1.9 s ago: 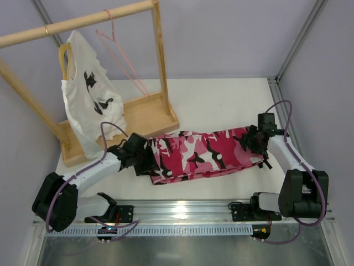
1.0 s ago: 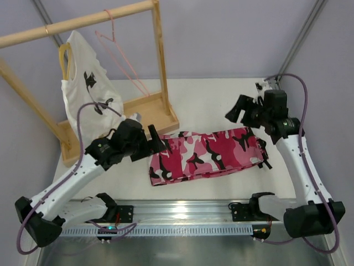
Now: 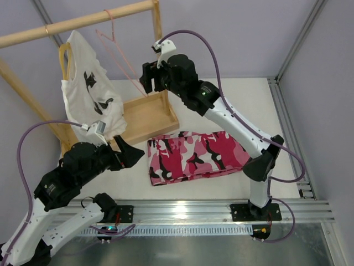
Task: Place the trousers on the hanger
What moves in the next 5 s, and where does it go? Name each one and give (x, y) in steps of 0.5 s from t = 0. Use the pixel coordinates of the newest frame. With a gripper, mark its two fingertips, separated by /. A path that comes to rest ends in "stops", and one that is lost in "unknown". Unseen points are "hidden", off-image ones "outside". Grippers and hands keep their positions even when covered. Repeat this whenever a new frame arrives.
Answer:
pink wire hanger: (120, 57) (119, 55) (118, 53) (119, 53) (121, 53) (119, 53) (119, 54) (121, 55) (121, 54) (122, 46) (128, 40)
robot's left gripper: (128, 154)/(144, 151) (129, 157)/(145, 154) (126, 158)/(141, 155) (115, 139)/(132, 137) (114, 101)/(114, 101) (103, 91)/(103, 91) (118, 97)/(118, 97) (121, 104)/(121, 104) (121, 107)/(123, 106) (121, 116)/(139, 110) (124, 122)/(141, 118)
robot's right gripper: (140, 80)/(155, 73) (133, 76)/(147, 70) (110, 79)/(128, 72) (118, 85)/(136, 80) (149, 84)/(169, 80) (154, 80)/(174, 76) (132, 71)/(151, 67) (124, 77)/(141, 71) (129, 77)/(134, 75) (131, 69)/(131, 69) (138, 63)/(138, 63)

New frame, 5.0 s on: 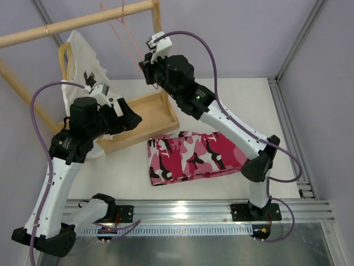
pink wire hanger: (129, 40) (169, 97) (198, 133) (202, 143) (201, 144) (203, 145) (204, 147) (206, 148) (209, 148) stops
robot's left gripper: (124, 122)/(141, 118) (127, 127)/(144, 124) (153, 142)/(167, 140) (171, 144)/(184, 141) (179, 144)/(191, 141) (183, 141)/(194, 138) (187, 140)/(198, 137) (179, 146)/(193, 143) (150, 163)/(167, 157) (144, 171)/(159, 163) (151, 167)/(162, 160)
robot's right gripper: (140, 64)/(140, 64) (183, 116)/(183, 116) (209, 151)/(209, 151) (205, 170)/(209, 169) (199, 162)/(204, 161) (199, 158)/(203, 157) (198, 149)/(203, 148) (206, 149)/(206, 149) (212, 153)/(212, 153) (217, 152)/(217, 152) (222, 153)/(222, 153)

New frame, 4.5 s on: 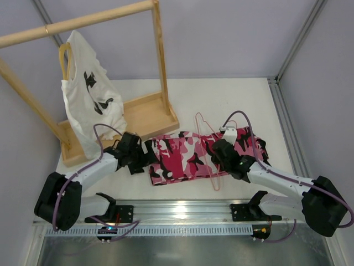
pink camouflage trousers: (205, 156) (203, 153) (201, 151) (201, 149) (214, 151) (226, 151) stops
pink wire hanger: (212, 148) (211, 149) (210, 149) (209, 150) (210, 149) (213, 150) (214, 149) (214, 148) (211, 148) (205, 149) (204, 149)
robot's left gripper: (144, 170)/(159, 162) (152, 167)/(162, 160) (157, 163)/(157, 163) (159, 141)/(159, 141) (189, 143)/(189, 143) (209, 150)/(210, 149) (202, 140)/(210, 138) (201, 139)/(203, 138) (197, 144)/(205, 142) (191, 148)/(200, 147) (196, 147)/(204, 146)
robot's right gripper: (217, 152)/(217, 152) (221, 152)/(222, 152) (223, 157)/(223, 157) (217, 156)/(217, 156) (214, 153)/(214, 153) (216, 154)/(216, 154) (217, 154)/(217, 154) (215, 149)/(215, 149) (204, 146)/(208, 146) (201, 148)/(207, 149) (205, 150)/(213, 151)

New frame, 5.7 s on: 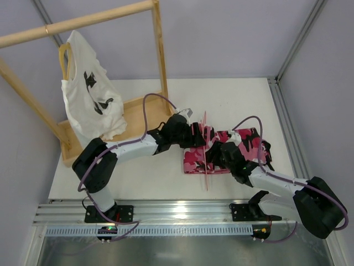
pink camouflage trousers: (226, 151) (225, 151) (224, 150) (224, 150) (226, 148) (228, 145) (232, 145) (235, 147) (232, 149) (228, 149) (224, 150)
pink wire hanger: (205, 149) (204, 148) (203, 148) (200, 146) (198, 145) (200, 144) (202, 144) (203, 144) (199, 145) (194, 144) (190, 144)
robot's left gripper: (196, 144)/(206, 144) (197, 145)/(206, 145) (198, 143)/(207, 143) (201, 141)/(201, 141) (197, 141)/(197, 141) (196, 141)/(196, 141) (204, 143)/(204, 143) (199, 143)/(199, 143) (194, 143)/(194, 143) (192, 143)/(192, 143) (187, 143)/(187, 143)
robot's right gripper: (205, 153)/(215, 156) (205, 153)/(209, 154) (204, 153)/(205, 154) (203, 153)/(205, 153) (224, 145)/(225, 146) (251, 149)/(252, 150) (248, 144)/(249, 145) (258, 142)/(259, 142) (265, 148)/(272, 154) (217, 138)/(221, 140) (227, 149)/(230, 153)

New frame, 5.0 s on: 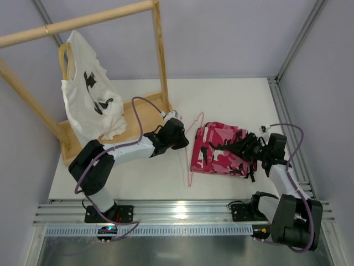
pink camouflage trousers: (223, 150) (223, 150) (223, 150) (223, 150) (218, 150) (208, 148) (196, 145) (172, 139) (160, 138) (156, 125) (148, 115)
pink wire hanger: (190, 144) (190, 144) (190, 144) (189, 145) (186, 143) (180, 139) (173, 134) (163, 122) (155, 117) (145, 98) (135, 83)
robot's left gripper: (187, 142)/(187, 142) (187, 143)/(187, 143) (187, 142)/(187, 142) (186, 143)/(186, 143) (185, 144)/(185, 144) (181, 140)/(181, 140) (175, 128)/(175, 128) (164, 112)/(164, 112) (158, 108)/(158, 108) (148, 87)/(148, 87) (136, 75)/(136, 75)
robot's right gripper: (228, 146)/(231, 150) (236, 140)/(238, 145) (216, 122)/(219, 125) (206, 131)/(208, 134) (214, 142)/(217, 145) (217, 149)/(221, 151) (186, 151)/(192, 151) (177, 138)/(183, 138) (171, 139)/(177, 139) (162, 126)/(168, 126) (153, 119)/(160, 119)

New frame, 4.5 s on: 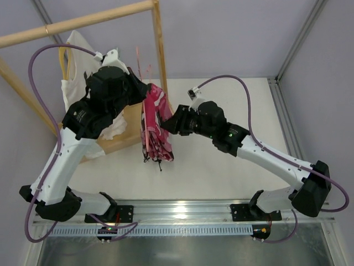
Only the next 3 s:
pink camouflage trousers: (156, 124) (147, 115) (138, 102) (132, 90) (130, 85) (133, 82) (132, 91)
pink wire hanger: (144, 97) (134, 82) (126, 65) (120, 52) (119, 50) (124, 56) (123, 62)
robot's left gripper: (147, 86)/(147, 86) (135, 74)/(135, 74) (127, 55)/(127, 55) (119, 39)/(119, 39) (122, 46)/(122, 46) (100, 49)/(119, 38) (148, 92)/(166, 91)
robot's right gripper: (162, 125)/(168, 125) (153, 118)/(159, 118) (150, 114)/(156, 114) (151, 113)/(157, 113) (156, 112)/(162, 113) (167, 114)/(183, 114) (218, 110)/(238, 112)

